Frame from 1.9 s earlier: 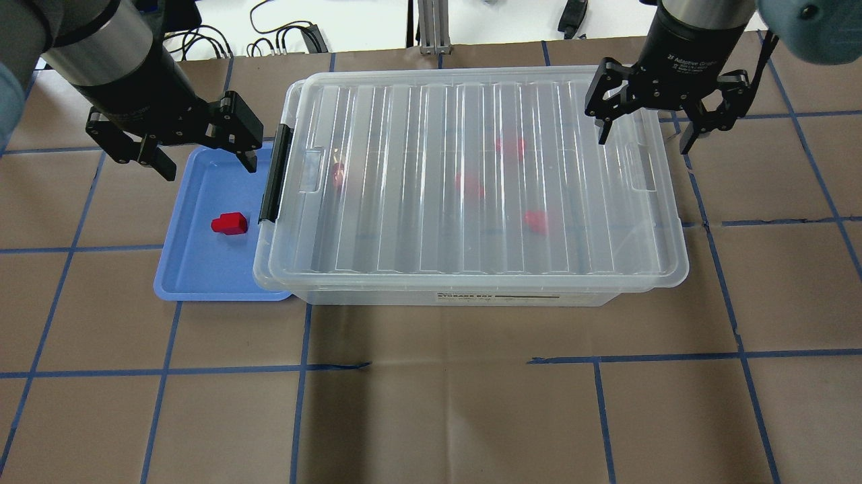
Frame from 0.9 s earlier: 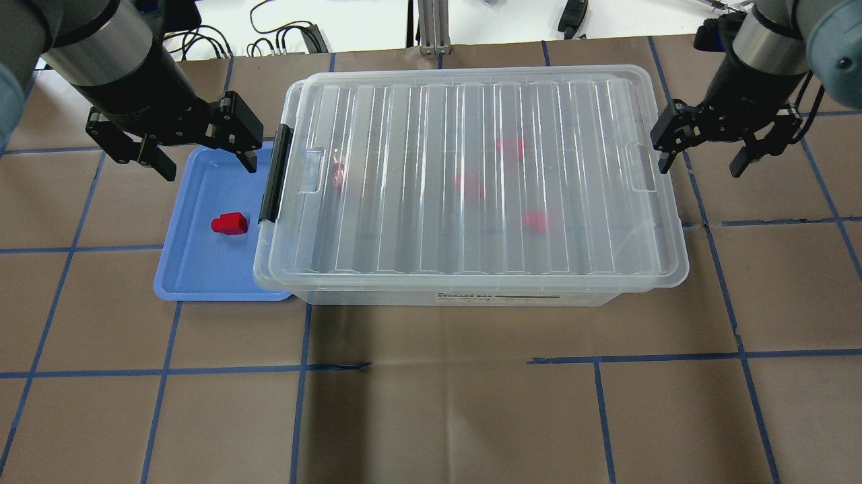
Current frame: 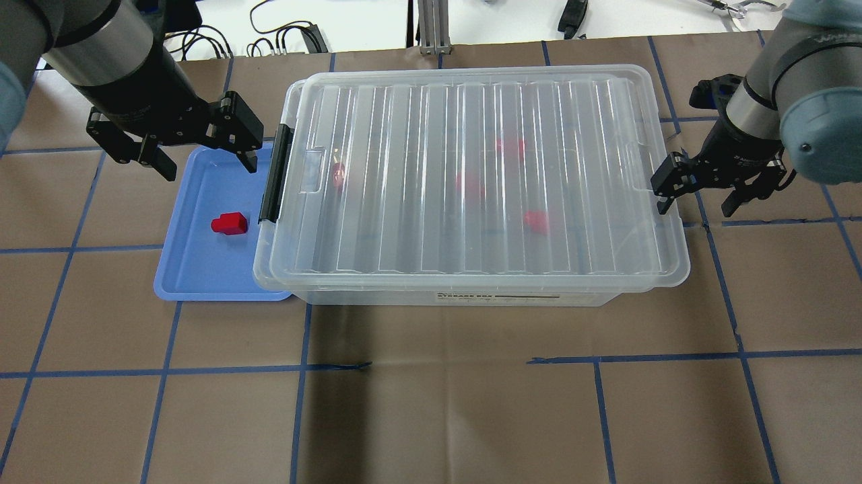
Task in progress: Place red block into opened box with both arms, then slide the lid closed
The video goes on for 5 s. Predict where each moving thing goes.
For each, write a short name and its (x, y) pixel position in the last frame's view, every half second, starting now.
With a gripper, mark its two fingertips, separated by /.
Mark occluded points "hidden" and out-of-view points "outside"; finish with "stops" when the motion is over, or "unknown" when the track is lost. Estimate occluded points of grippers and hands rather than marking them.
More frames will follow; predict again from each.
clear plastic lid: (480, 175) (515, 172) (583, 175) (615, 176) (623, 176) (631, 176) stops
red block: (230, 223) (230, 223) (230, 223) (230, 223) (230, 223) (230, 223) (230, 223) (230, 223) (229, 209) (228, 193) (227, 176)
robot's left gripper: (178, 174)/(252, 166) (177, 172)/(250, 169) (180, 163)/(236, 191) (175, 159)/(199, 208) (165, 154)/(168, 207) (185, 158)/(180, 204) (214, 178)/(206, 218) (229, 203)/(222, 240) (231, 215)/(227, 239) (225, 204)/(222, 219) (220, 171)/(218, 187)
robot's right gripper: (664, 210)/(724, 212) (703, 202)/(765, 198) (782, 208)/(847, 205) (829, 211)/outside (852, 193)/outside (839, 144)/outside (739, 104)/(823, 116) (633, 106)/(712, 117) (615, 111)/(693, 123) stops

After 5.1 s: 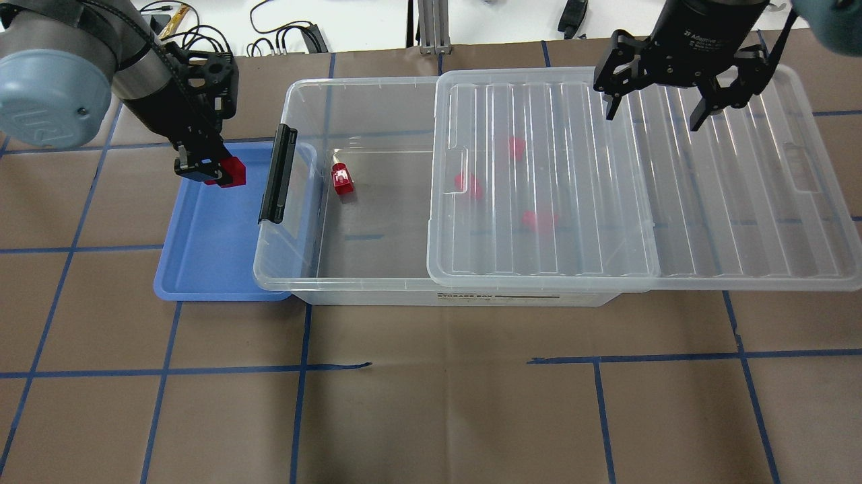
clear plastic lid: (632, 176) (632, 176) (632, 176) (632, 176) (632, 176) (632, 176) (632, 176) (630, 176) (614, 175) (564, 176) (513, 176)
red block: (226, 172) (298, 193) (352, 212) (362, 224) (370, 234) stops
robot's left gripper: (230, 165)/(229, 183) (313, 174)/(312, 192) (358, 211)/(357, 227) (368, 222)/(367, 237) (365, 204)/(366, 240) (334, 179)/(334, 224) (269, 169)/(289, 215) (227, 160)/(283, 183) (217, 152)/(283, 149) (218, 155)/(285, 141) (218, 155)/(285, 140)
robot's right gripper: (612, 115)/(689, 126) (613, 115)/(690, 125) (615, 115)/(692, 125) (628, 111)/(705, 121) (658, 107)/(736, 115) (803, 121)/outside outside outside (819, 199)/outside (765, 207)/(824, 211) (715, 204)/(773, 207)

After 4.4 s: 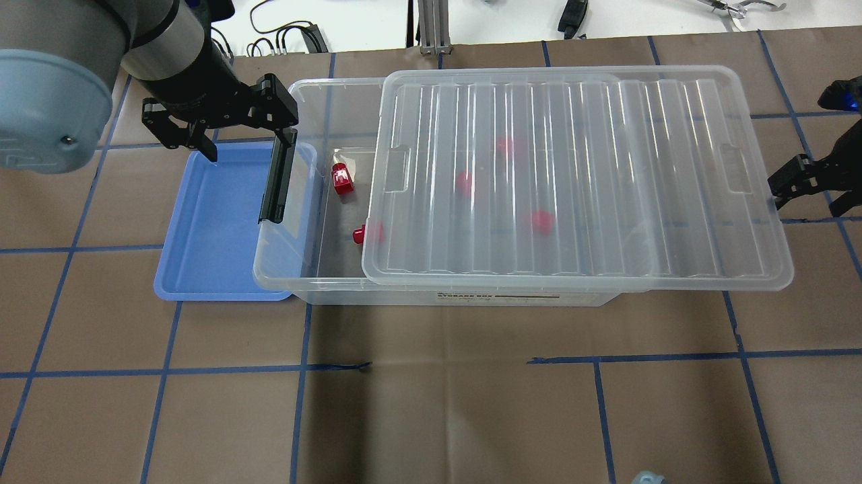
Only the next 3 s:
clear plastic lid: (570, 176) (519, 176) (485, 175) stops
robot's right gripper: (772, 207)/(831, 211) (720, 204)/(779, 207) (683, 202)/(742, 204) (702, 181)/(768, 181) (646, 148)/(719, 152) (616, 138)/(690, 142) (615, 138)/(689, 142)

